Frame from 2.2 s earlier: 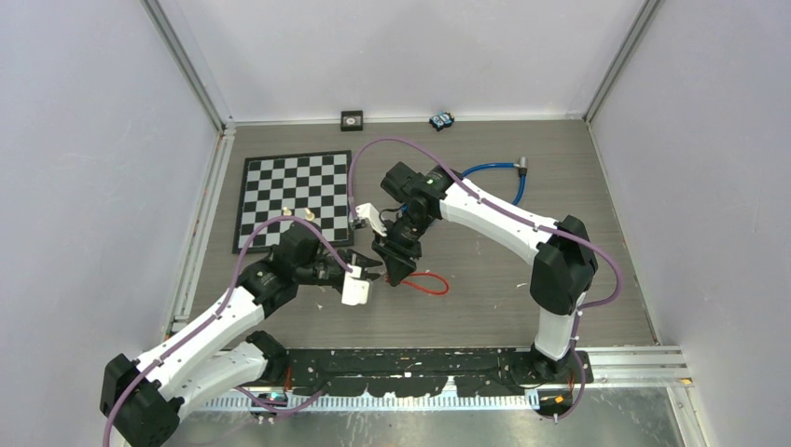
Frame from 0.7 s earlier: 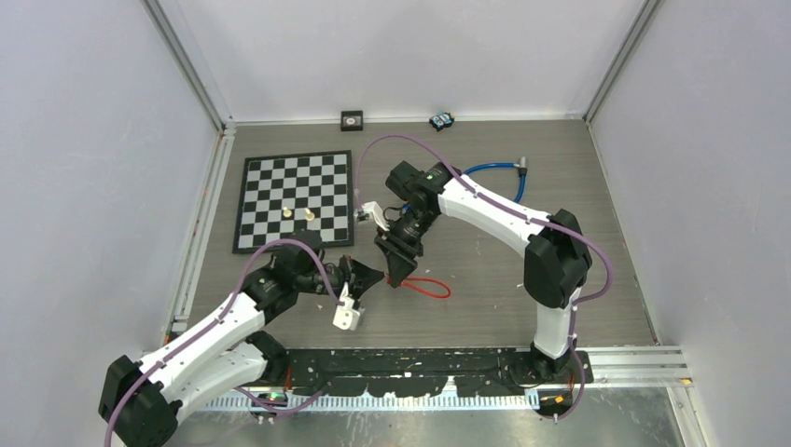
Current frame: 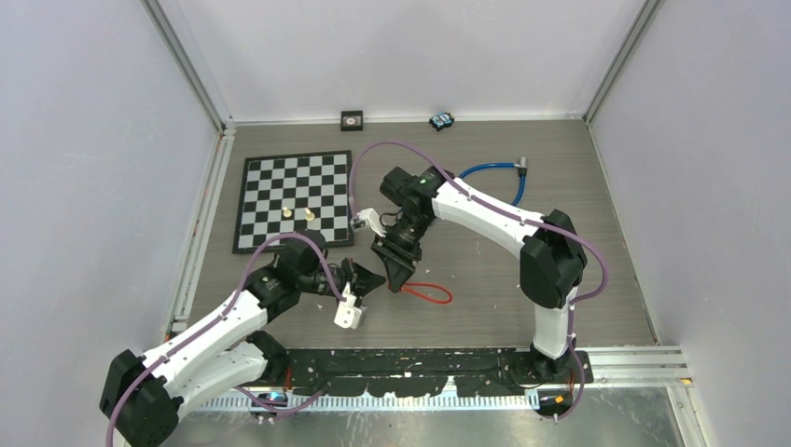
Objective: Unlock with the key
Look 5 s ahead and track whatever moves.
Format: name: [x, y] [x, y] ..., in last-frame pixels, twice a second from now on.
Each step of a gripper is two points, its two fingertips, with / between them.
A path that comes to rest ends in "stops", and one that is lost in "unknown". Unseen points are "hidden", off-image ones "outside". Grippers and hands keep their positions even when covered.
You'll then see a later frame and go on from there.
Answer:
red cable padlock: [421, 290] [424, 283] [427, 271] [433, 253] [434, 246] [432, 246] [431, 246] [431, 246] [430, 255] [430, 269] [430, 270]
small metal key: [387, 282] [390, 273] [392, 265] hidden [404, 226] hidden hidden hidden hidden hidden [407, 249]
robot's left gripper: [386, 281]/[385, 282] [383, 265]/[379, 282] [380, 263]/[380, 283] [379, 249]/[384, 264] [379, 216]/[385, 220] [398, 221]/[403, 218] [404, 223]/[406, 222] [406, 223]/[407, 223] [406, 231]/[406, 231] [406, 245]/[406, 245] [405, 238]/[404, 247]
robot's right gripper: [392, 291]/[394, 283] [392, 283]/[394, 274] [402, 272]/[404, 261] [407, 251]/[411, 239] [410, 239]/[416, 229] [409, 240]/[414, 230] [408, 239]/[413, 229] [407, 240]/[413, 230] [407, 247]/[412, 238] [407, 260]/[410, 253] [410, 260]/[413, 252]

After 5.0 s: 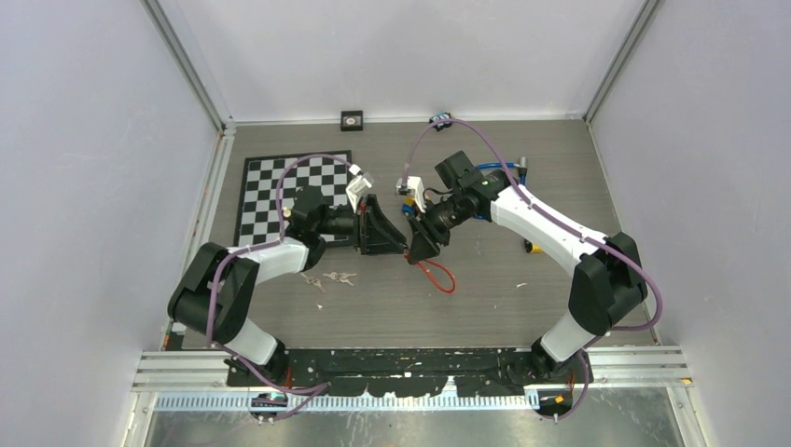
robot's left gripper: [405, 239]/[404, 248] [402, 237]/[402, 246] [407, 238]/[406, 248] [408, 249]/[406, 258] [407, 252]/[406, 257] [411, 259]/[410, 260] [413, 263]/[413, 265] [411, 270]/[410, 275] [399, 250]/[399, 268] [407, 250]/[407, 263] [409, 253]/[408, 260]
robot's right gripper: [410, 260]/[413, 252] [413, 262]/[415, 254] [413, 264]/[415, 255] [412, 265]/[414, 256] [412, 266]/[414, 258] [416, 271]/[418, 262] [419, 273]/[422, 265] [414, 269]/[417, 260] stops

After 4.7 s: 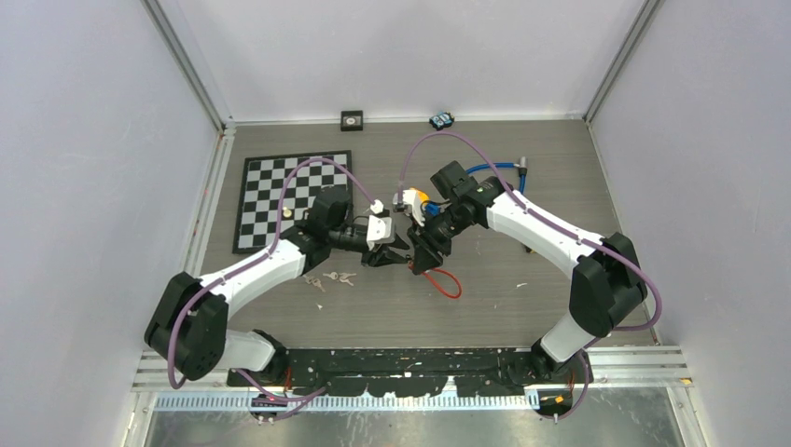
red cable padlock: [436, 277] [436, 277] [439, 280] [442, 284] [443, 288] [440, 293] [438, 283] [438, 275] stops
robot's left gripper: [409, 249]/[408, 260] [409, 255]/[409, 260] [414, 258]/[413, 262] [417, 264]/[416, 269] [419, 267]/[418, 272] [413, 272]/[412, 277] [413, 258]/[410, 277] [402, 249]/[403, 262] [411, 243]/[412, 246] [413, 246]/[416, 248] [414, 250]/[416, 250]

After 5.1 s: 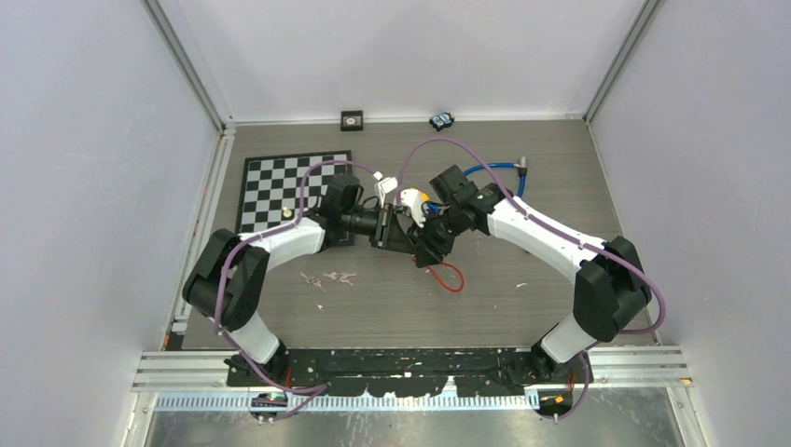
red cable padlock: [439, 270] [442, 267] [448, 271] [447, 278] [428, 291] [413, 285] [405, 261] [408, 253] [414, 252] [419, 252] [425, 252]
small metal key: hidden hidden hidden hidden [417, 268] [408, 257] [394, 234] [392, 225] hidden hidden [400, 227]
robot's left gripper: [415, 250]/[416, 250] [418, 247]/[418, 247] [426, 252]/[426, 252] [429, 249]/[429, 249] [423, 258]/[423, 259] [416, 276]/[416, 277] [393, 227]/[393, 227] [392, 220]/[393, 220] stops
robot's right gripper: [418, 264]/[422, 253] [420, 261]/[425, 251] [427, 265]/[432, 255] [429, 261]/[435, 254] [422, 270]/[425, 264] [421, 254]/[421, 253] [416, 240]/[429, 226] [398, 241]/[414, 224] [394, 243]/[408, 229] [396, 244]/[404, 236] [403, 245]/[409, 236]

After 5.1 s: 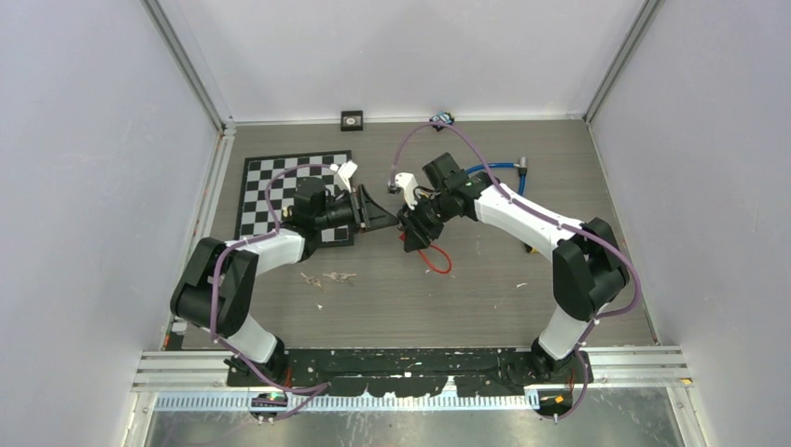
red cable padlock: [426, 252] [433, 269] [431, 288] [429, 288] [427, 291] [426, 294] [428, 296] [434, 295] [431, 290] [428, 274] [427, 266]
small metal key: [400, 227] [404, 252] [399, 273] [395, 274] [395, 276] [395, 277] [397, 279] [404, 279] [402, 276] [398, 259] hidden
robot's left gripper: [393, 221]/[398, 219] [388, 229]/[389, 245] [390, 261]/[385, 275] [391, 270]/[388, 277] [392, 272]/[389, 276] [393, 274]/[392, 275] [397, 278]/[397, 279] [405, 276]/[405, 277] [407, 273]/[404, 283] [389, 258]/[387, 284] [385, 236]/[390, 242]
robot's right gripper: [406, 249]/[411, 239] [416, 273]/[415, 262] [411, 292]/[409, 284] [407, 292]/[405, 284] [406, 295]/[404, 286] [407, 296]/[405, 288] [410, 298]/[409, 290] [415, 295]/[416, 286] [417, 295]/[417, 286] [409, 275]/[410, 264] [408, 265]/[412, 254]

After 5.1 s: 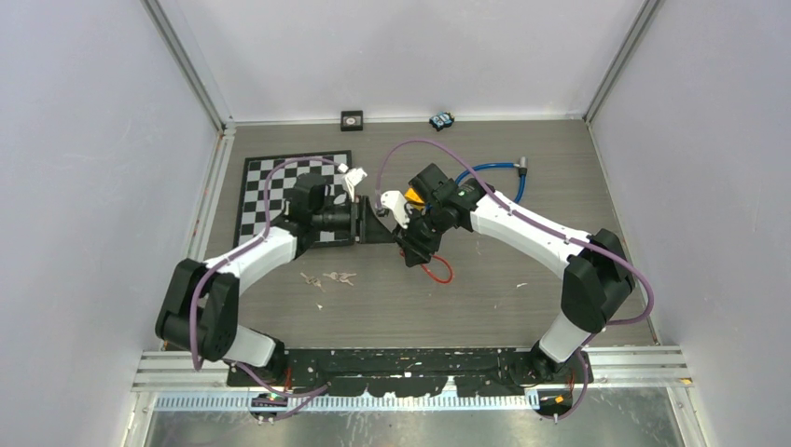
robot's left gripper: [390, 236]/[395, 238] [404, 235]/[407, 233] [400, 240]/[406, 238] [403, 238]/[406, 238] [404, 239]/[406, 239] [404, 241]/[405, 241] [404, 245]/[405, 245] [403, 258]/[403, 259] [389, 237]/[393, 256] [397, 239]/[408, 236] [410, 244]/[418, 239]
robot's right gripper: [409, 263]/[412, 252] [409, 261]/[413, 250] [410, 261]/[413, 250] [410, 261]/[414, 250] [410, 261]/[414, 250] [411, 262]/[415, 250] [411, 266]/[414, 255] [411, 278]/[411, 269] [413, 268]/[415, 259] [414, 258]/[419, 247] [414, 256]/[419, 245]

